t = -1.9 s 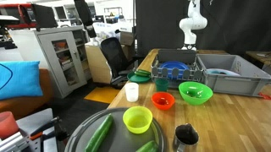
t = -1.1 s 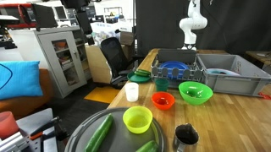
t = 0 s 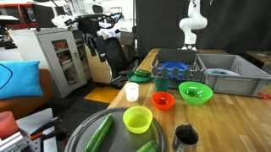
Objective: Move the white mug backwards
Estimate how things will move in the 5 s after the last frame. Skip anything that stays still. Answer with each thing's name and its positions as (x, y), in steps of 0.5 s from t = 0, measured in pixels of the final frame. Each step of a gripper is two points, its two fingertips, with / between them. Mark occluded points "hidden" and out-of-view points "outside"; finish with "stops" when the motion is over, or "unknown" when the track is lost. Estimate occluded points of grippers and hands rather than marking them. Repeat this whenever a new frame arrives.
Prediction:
gripper: (104, 60)/(95, 56) (110, 72)/(99, 66) (119, 87)/(102, 83) (127, 89)/(109, 86) (129, 88)/(111, 85) (142, 86)/(125, 91) (145, 90)/(128, 95) (147, 93)/(131, 97) (145, 94)/(131, 98) (140, 96)/(135, 97) (139, 97)/(137, 97)

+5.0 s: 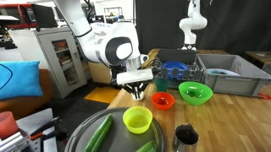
white mug: (137, 91) (144, 85) (161, 77) (180, 96) (179, 109) (180, 104) (178, 98) (179, 105) (180, 112) (180, 113) (180, 114)
gripper: (139, 97)/(137, 97) (144, 91)/(143, 91) (160, 83)/(158, 84) (172, 104)/(170, 104) (166, 116)/(164, 114) (168, 110)/(167, 109) (168, 102)/(167, 101) (166, 110)/(165, 109) (168, 114)/(167, 113) (169, 117)/(167, 109) (167, 115)/(162, 101)

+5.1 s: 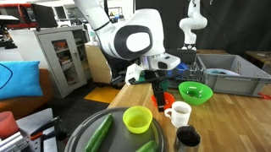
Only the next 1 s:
gripper: (162, 111)/(158, 99) (141, 86)/(134, 80) (117, 86)/(108, 84)

